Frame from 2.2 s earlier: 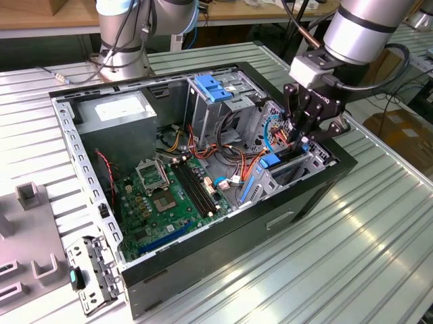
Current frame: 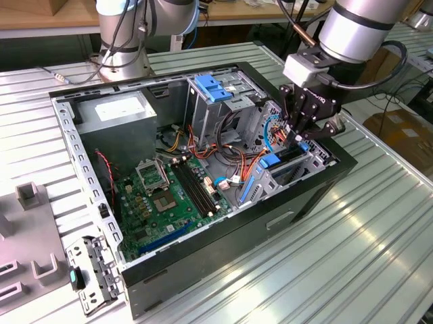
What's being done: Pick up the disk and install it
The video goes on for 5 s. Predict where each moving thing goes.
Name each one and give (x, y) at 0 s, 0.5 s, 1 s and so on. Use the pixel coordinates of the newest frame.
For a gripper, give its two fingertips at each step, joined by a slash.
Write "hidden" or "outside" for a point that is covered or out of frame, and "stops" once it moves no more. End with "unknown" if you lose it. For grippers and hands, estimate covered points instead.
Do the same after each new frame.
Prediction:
gripper: (289, 144)/(290, 144) (292, 137)/(293, 138) (295, 125)/(296, 125) (290, 118)/(290, 118) (283, 111)/(284, 111) (281, 109)/(281, 109) (284, 111)/(284, 111) (282, 111)/(283, 111) (282, 109)/(285, 111) (283, 109)/(286, 111) (281, 112)/(287, 115)

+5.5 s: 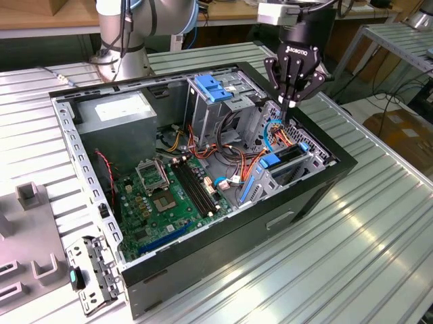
gripper: (284, 116)/(289, 118) (288, 119)/(288, 119) (287, 123)/(290, 124) (285, 125)/(290, 127) (286, 126)/(289, 127) (285, 128)/(287, 130) (284, 131)/(286, 133) (287, 138)/(289, 140) (286, 140)/(289, 142) (286, 141)/(288, 143) (287, 143)/(290, 145)

